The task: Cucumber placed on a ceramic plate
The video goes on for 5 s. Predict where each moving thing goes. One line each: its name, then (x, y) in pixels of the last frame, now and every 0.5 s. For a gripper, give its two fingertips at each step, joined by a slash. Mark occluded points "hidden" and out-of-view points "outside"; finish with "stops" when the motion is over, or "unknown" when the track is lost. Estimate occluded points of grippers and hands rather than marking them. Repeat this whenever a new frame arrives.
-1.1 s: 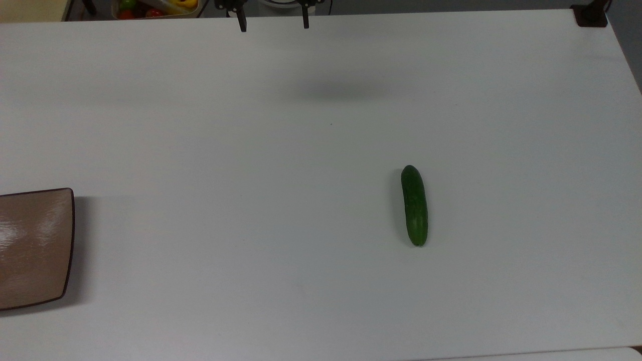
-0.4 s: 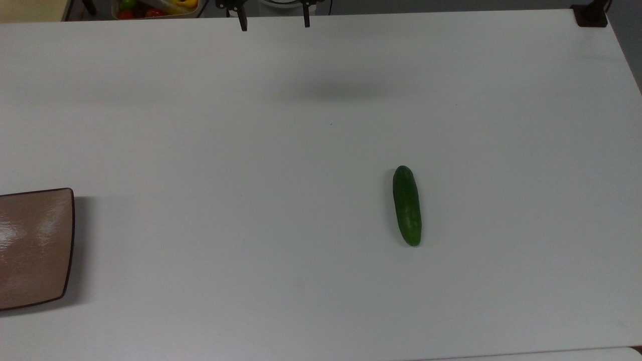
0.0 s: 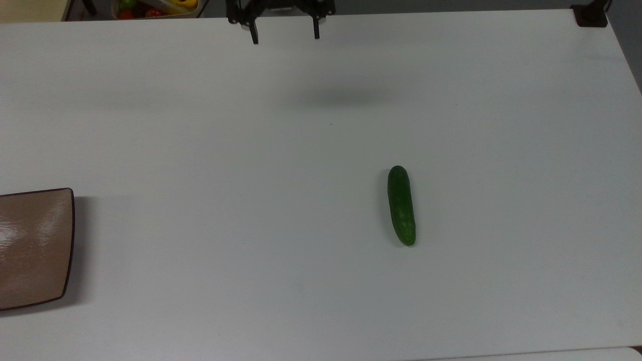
green cucumber: (401, 206) (405, 206) (407, 206) (404, 206) (405, 206) (404, 206) (404, 206) (404, 206) (403, 207) (397, 200) (372, 150)
gripper: (259, 41)/(314, 36) (284, 80)/(337, 75) (344, 88)/(401, 85) (381, 129)/(435, 127) (383, 169)/(431, 167) (386, 189)/(431, 189) (384, 201)/(427, 200) (389, 206)/(416, 205) (391, 207)/(412, 206) (385, 200)/(409, 200) (362, 140)/(389, 141)

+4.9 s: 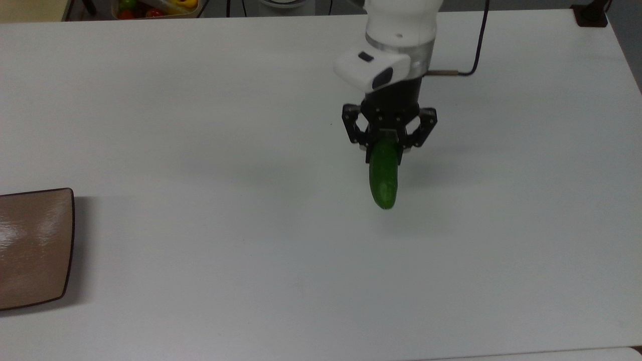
green cucumber: (384, 167) (341, 108) (256, 99) (155, 113) (79, 166) (30, 202) (10, 226) (9, 241) (3, 251) (17, 252) (8, 255)
gripper: (369, 159)/(396, 161) (323, 95)/(351, 93) (238, 91)/(266, 87) (147, 109)/(174, 105) (72, 161)/(101, 161) (17, 201)/(48, 204) outside/(18, 228) outside/(26, 242) outside/(36, 241) outside/(32, 234) outside/(33, 189)

